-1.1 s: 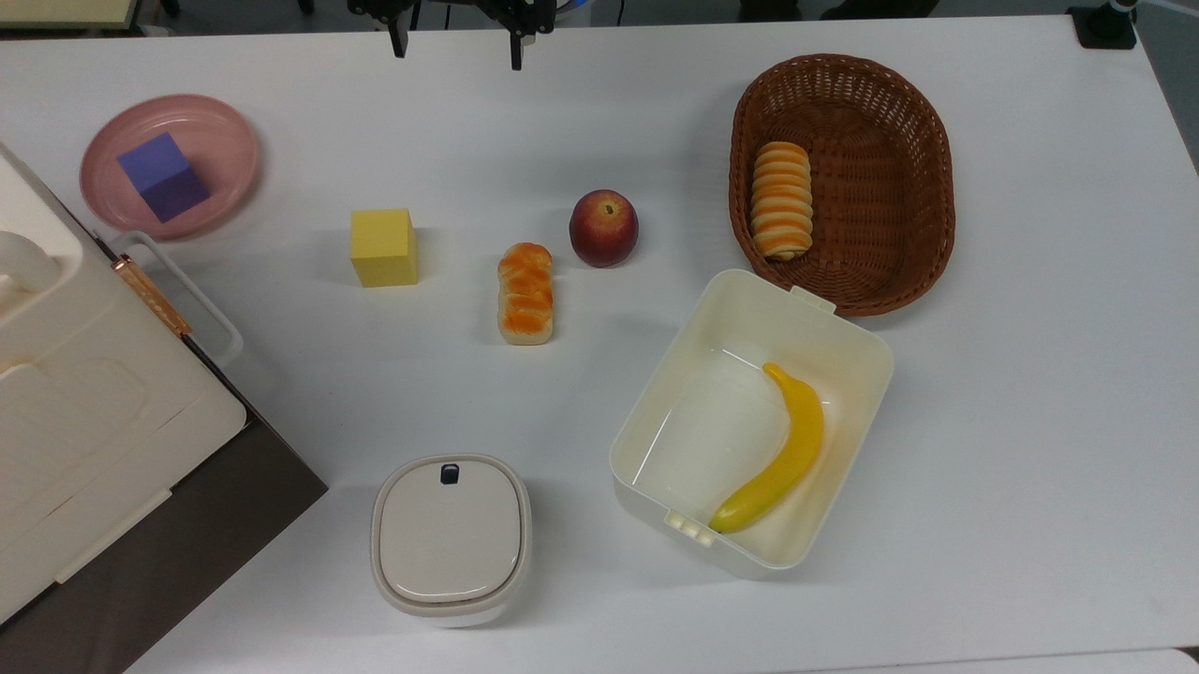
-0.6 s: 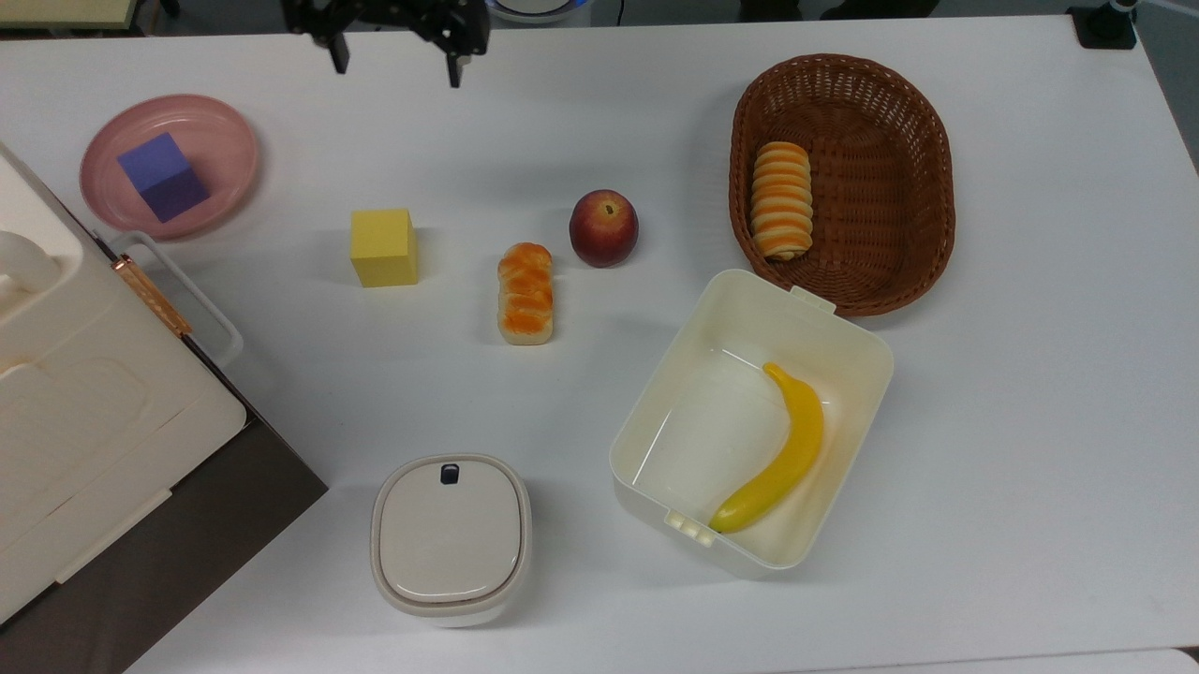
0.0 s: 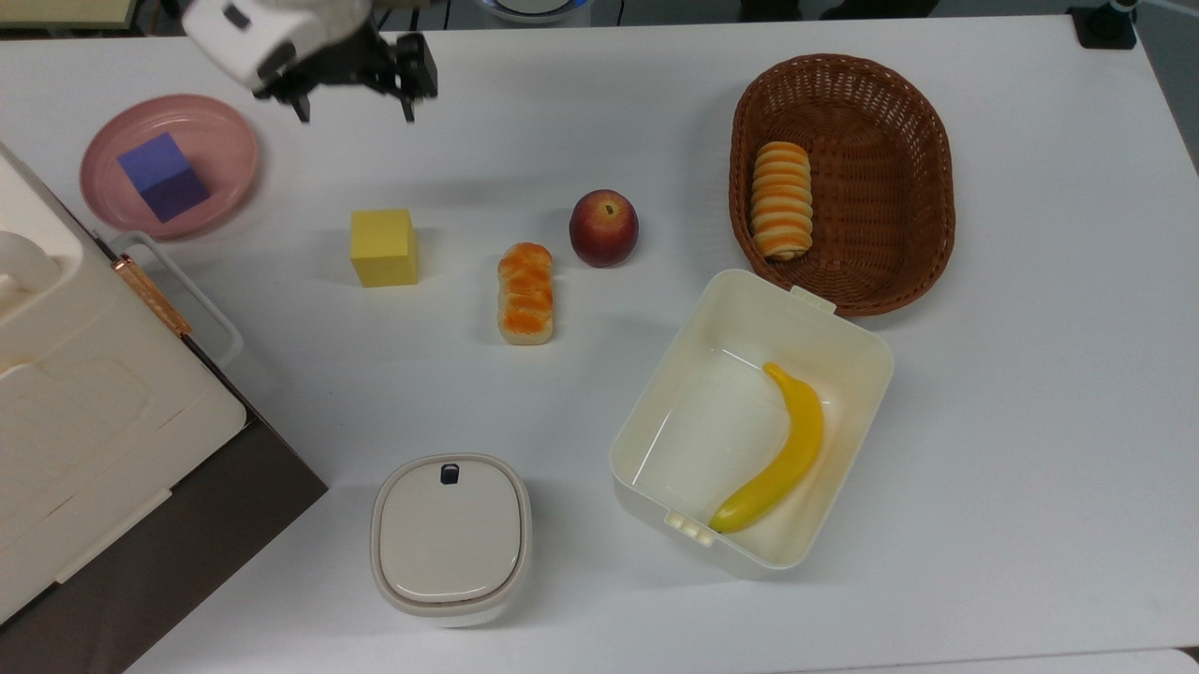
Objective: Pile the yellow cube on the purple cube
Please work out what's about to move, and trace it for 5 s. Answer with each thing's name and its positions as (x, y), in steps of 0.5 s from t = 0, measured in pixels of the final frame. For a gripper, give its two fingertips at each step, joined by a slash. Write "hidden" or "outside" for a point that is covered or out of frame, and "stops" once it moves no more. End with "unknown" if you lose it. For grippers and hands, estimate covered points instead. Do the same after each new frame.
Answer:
yellow cube: (384, 247) (384, 247) (384, 247) (377, 247) (335, 236) (221, 176) (154, 149) (133, 154) (128, 144) (134, 139) (137, 139)
gripper: (310, 116)/(405, 115) (328, 191)/(412, 188) (329, 225)/(410, 222) (335, 237)/(406, 233) (312, 217)/(362, 216) (190, 157)/(242, 156) (126, 132)/(179, 130) (103, 141)/(155, 138) (103, 131)/(155, 128) (82, 123)/(167, 117) (49, 108)/(143, 105)

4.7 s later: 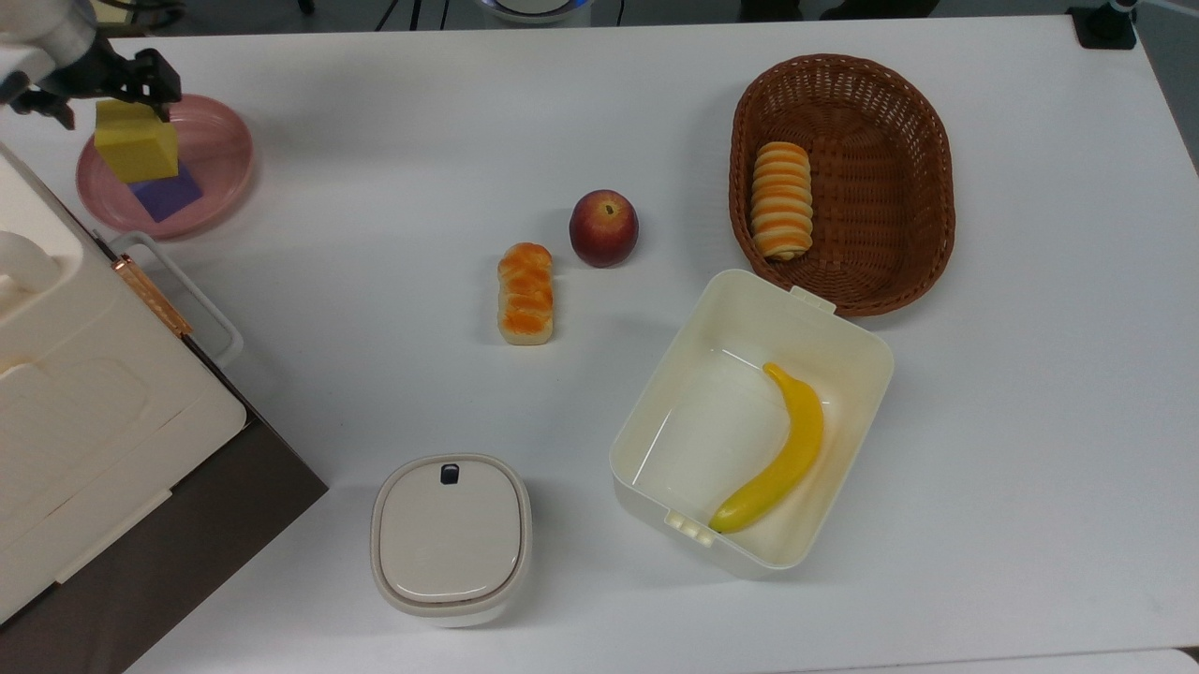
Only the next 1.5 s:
gripper: (73, 121)/(161, 115) (74, 97)/(172, 97) (245, 142)/(343, 158) (395, 90)/(496, 109)

